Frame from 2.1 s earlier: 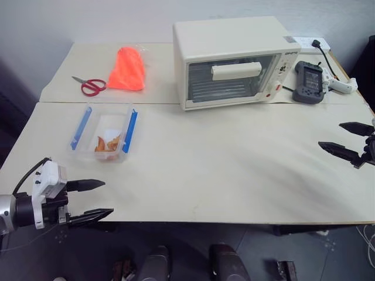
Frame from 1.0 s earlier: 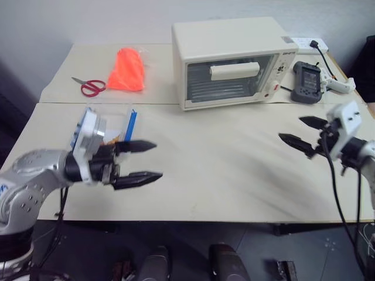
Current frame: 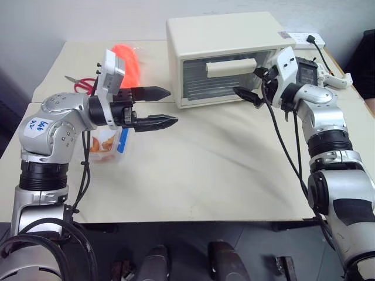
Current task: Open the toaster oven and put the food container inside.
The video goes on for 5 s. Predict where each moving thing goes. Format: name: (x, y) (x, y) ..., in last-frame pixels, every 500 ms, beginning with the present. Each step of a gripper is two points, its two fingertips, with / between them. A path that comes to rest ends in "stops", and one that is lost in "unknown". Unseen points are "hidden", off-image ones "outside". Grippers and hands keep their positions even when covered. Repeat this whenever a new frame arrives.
clear food container with blue clips: (98, 132) (93, 134) (93, 134) (96, 133) (107, 128) (112, 127) (112, 127) (113, 127) (116, 125) (122, 123) (133, 119)
glass toaster oven door with white handle: (225, 76) (221, 83) (221, 93) (225, 98) (237, 112) (238, 122) (238, 122) (239, 122) (242, 124) stops
left gripper: (171, 93)/(178, 119) (173, 81)/(180, 102) (187, 74)/(188, 77) (201, 90)/(202, 93) (208, 113)/(209, 116) (200, 126)/(204, 131) (147, 126)/(162, 139) (102, 141)/(118, 148) (94, 126)/(98, 132) (101, 129)/(105, 135) (115, 132)/(117, 136)
right gripper: (253, 71)/(233, 88) (248, 84)/(228, 102) (247, 101)/(225, 115) (255, 107)/(233, 121) (283, 123)/(265, 145) (288, 116)/(270, 142) (278, 108)/(265, 138) (265, 106)/(257, 138) (262, 111)/(255, 142) (265, 113)/(256, 144) (268, 111)/(256, 142)

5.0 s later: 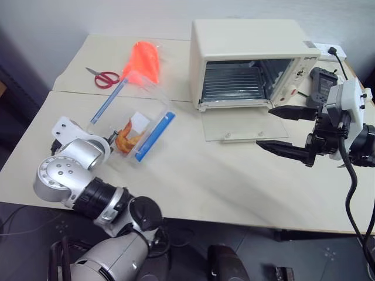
clear food container with blue clips: (133, 119) (146, 139) (206, 110) (239, 108) (252, 106) (243, 112) (237, 111) (237, 111) (234, 97) (231, 82) (224, 80)
glass toaster oven door with white handle: (244, 124) (239, 123) (243, 124) (243, 124) (243, 124) (241, 123) (236, 122) (236, 122) (235, 122) (234, 121) (229, 120)
left gripper: (115, 132)/(117, 136) (118, 133)/(120, 139) (174, 105)/(175, 110) (212, 104)/(213, 107) (226, 95)/(227, 99) (215, 86)/(217, 93) (195, 103)/(197, 106) (219, 143)/(220, 146) (214, 118)/(216, 121) (210, 94)/(211, 96) (199, 93)/(203, 98)
right gripper: (268, 111)/(256, 142) (276, 116)/(263, 144) (292, 120)/(276, 148) (307, 125)/(286, 152) (314, 126)/(291, 152) (314, 127)/(291, 151) (309, 132)/(294, 150) (277, 134)/(277, 136) (260, 123)/(259, 125) (243, 112)/(242, 114) (248, 99)/(248, 101)

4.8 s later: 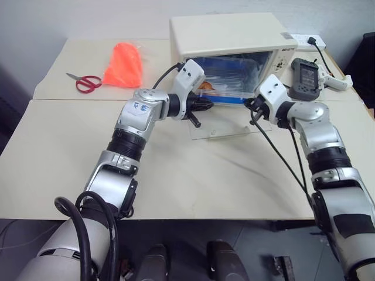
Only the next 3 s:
glass toaster oven door with white handle: (229, 120) (229, 121) (232, 122) (231, 121) (230, 120) (230, 107) (227, 77)
left gripper: (212, 102)/(213, 105) (180, 79)/(186, 87) (151, 74)/(160, 94) (147, 72)/(156, 97) (148, 77)/(154, 105) (153, 78)/(158, 107) (154, 74)/(160, 104)
right gripper: (244, 101)/(243, 104) (255, 95)/(254, 98) (294, 114)/(276, 128) (285, 137)/(278, 143) (268, 137)/(266, 140) (259, 113)/(258, 115) (265, 95)/(264, 98)

